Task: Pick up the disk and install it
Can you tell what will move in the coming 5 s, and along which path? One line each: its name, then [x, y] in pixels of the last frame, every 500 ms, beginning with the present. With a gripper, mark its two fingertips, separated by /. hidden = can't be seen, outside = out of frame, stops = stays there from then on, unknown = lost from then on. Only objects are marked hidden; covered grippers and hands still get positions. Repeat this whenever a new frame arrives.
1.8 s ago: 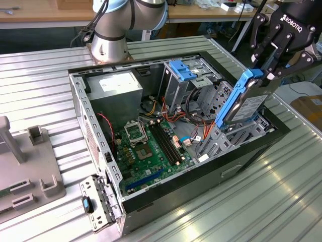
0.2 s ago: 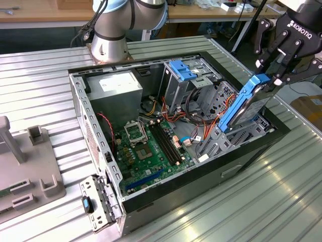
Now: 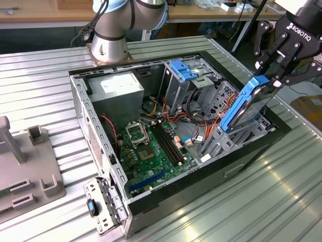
hard disk in blue caddy: [251, 103] [251, 103] [249, 105] [246, 107] [243, 111] [240, 115] [237, 119] [236, 121] [228, 135] stops
black Robotiq gripper: [261, 84]/[268, 91] [261, 84]/[268, 91] [258, 86]/[265, 93] [254, 90]/[261, 97] [250, 94]/[258, 101] [247, 97]/[254, 105] [243, 99]/[252, 109] [240, 99]/[251, 110] stops

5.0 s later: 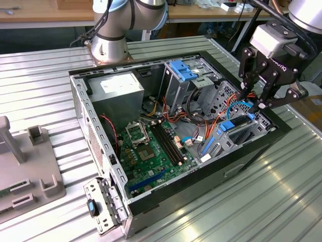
black Robotiq gripper: [238, 99]/[251, 111] [237, 97]/[249, 109] [235, 97]/[246, 109] [233, 99]/[243, 111] [232, 101]/[241, 113] [232, 101]/[240, 113] [231, 101]/[240, 113] [232, 101]/[240, 113] [233, 100]/[242, 112] [235, 100]/[245, 111] [236, 99]/[246, 111]

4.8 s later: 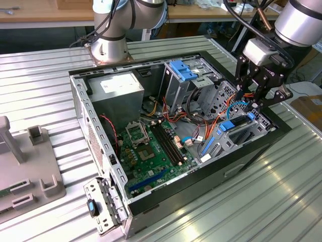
black Robotiq gripper: [236, 99]/[246, 111] [237, 98]/[247, 110] [237, 98]/[248, 109] [237, 98]/[248, 109] [238, 97]/[248, 109] [238, 96]/[249, 107] [241, 93]/[252, 104] [243, 92]/[255, 102] stops

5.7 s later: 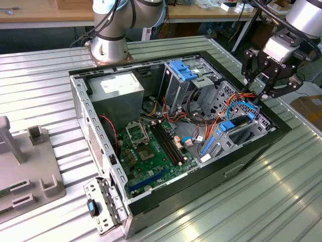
black Robotiq gripper: [242, 91]/[255, 102] [243, 91]/[255, 102] [244, 90]/[257, 101] [246, 90]/[259, 100] [247, 90]/[260, 99] [248, 90]/[261, 99] [248, 91]/[262, 99] [249, 93]/[262, 100] [249, 94]/[263, 102] [250, 96]/[263, 103] [250, 97]/[263, 104]

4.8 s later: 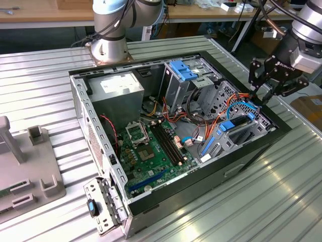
black Robotiq gripper: [250, 97]/[263, 104] [250, 97]/[263, 103] [250, 97]/[263, 103] [250, 97]/[263, 102] [250, 97]/[263, 102] [251, 97]/[262, 102] [253, 99]/[258, 101] stops

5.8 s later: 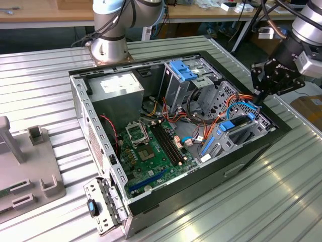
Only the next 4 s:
red and orange power cable: [231, 105] [228, 107] [225, 108] stops
blue SATA data cable: [237, 107] [236, 108] [235, 109] [235, 110] [234, 111] stops
black Robotiq gripper: [254, 102]/[258, 104] [249, 104]/[253, 106] [244, 106]/[248, 109] [243, 107]/[247, 110] [242, 109]/[246, 111] [241, 110]/[245, 112] stops

